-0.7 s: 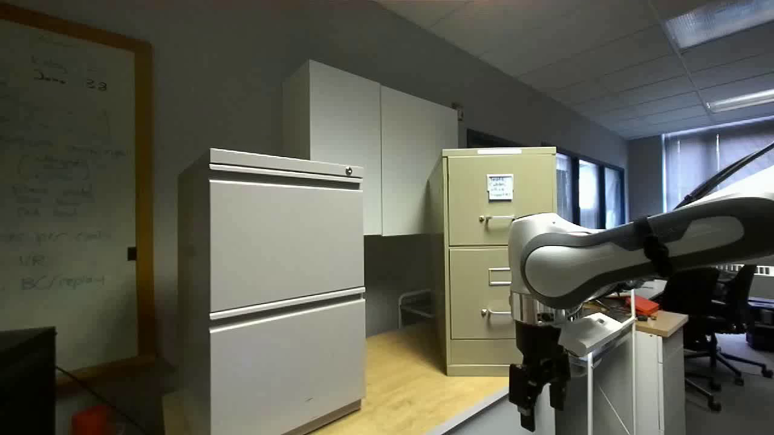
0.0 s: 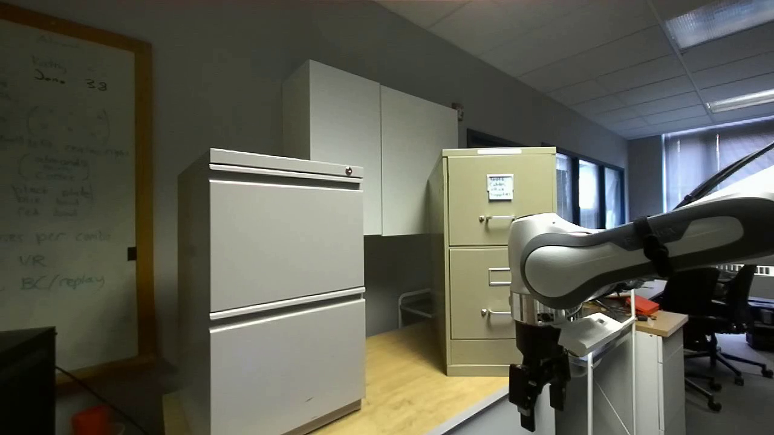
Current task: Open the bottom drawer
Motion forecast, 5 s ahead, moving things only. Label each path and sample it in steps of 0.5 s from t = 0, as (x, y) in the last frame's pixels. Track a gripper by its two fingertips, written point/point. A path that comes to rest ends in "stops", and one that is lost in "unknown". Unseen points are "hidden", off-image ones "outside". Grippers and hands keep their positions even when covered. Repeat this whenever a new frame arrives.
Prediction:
gripper: (556, 408)/(529, 426) (556, 408)/(529, 426) (546, 394)/(520, 413) (525, 338)/(504, 360) (503, 303)/(486, 325) (493, 294)/(477, 315) (501, 296)/(488, 317) (505, 300)/(493, 322) (501, 302)/(491, 324) (500, 308)/(490, 329) (499, 315)/(489, 335)

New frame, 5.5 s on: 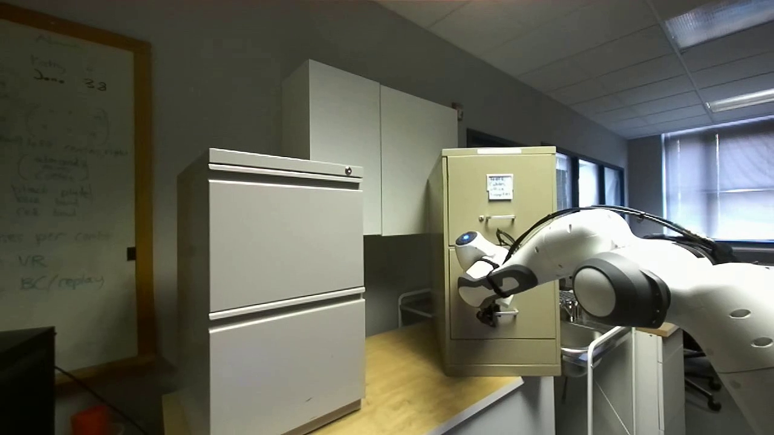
beige metal filing drawer: (502, 294) (502, 294) (502, 294) (504, 297) (508, 301) (514, 305) (521, 313) (529, 320) (534, 324) stops
gripper: (499, 315)/(494, 326) (498, 316)/(496, 320) (497, 317)/(496, 320) (500, 320)/(499, 324) (505, 325)/(504, 329) (512, 333)/(511, 337) (520, 342)/(519, 346) (530, 355)/(527, 370) (534, 359)/(528, 389) (534, 358)/(524, 388) (532, 356)/(514, 383)

